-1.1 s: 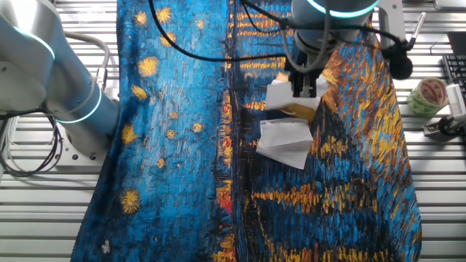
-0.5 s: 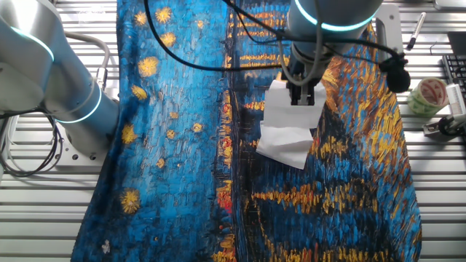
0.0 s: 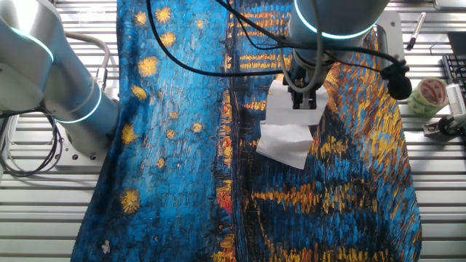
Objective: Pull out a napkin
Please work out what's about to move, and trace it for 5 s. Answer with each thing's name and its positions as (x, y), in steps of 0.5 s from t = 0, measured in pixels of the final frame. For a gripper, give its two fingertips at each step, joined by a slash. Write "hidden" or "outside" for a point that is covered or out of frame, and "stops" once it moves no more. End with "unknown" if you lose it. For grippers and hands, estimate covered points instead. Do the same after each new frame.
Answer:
white paper napkin: (296, 103) (298, 103) (300, 106) (302, 109) (303, 111) (302, 111) (301, 111) (299, 116) (295, 128) (290, 141) (288, 146)
gripper: (296, 97)/(296, 97) (299, 100)/(299, 100) (302, 104)/(302, 104) (301, 104)/(301, 104) (302, 104)/(302, 104) (302, 103)/(302, 105) (302, 100)/(302, 108) stops

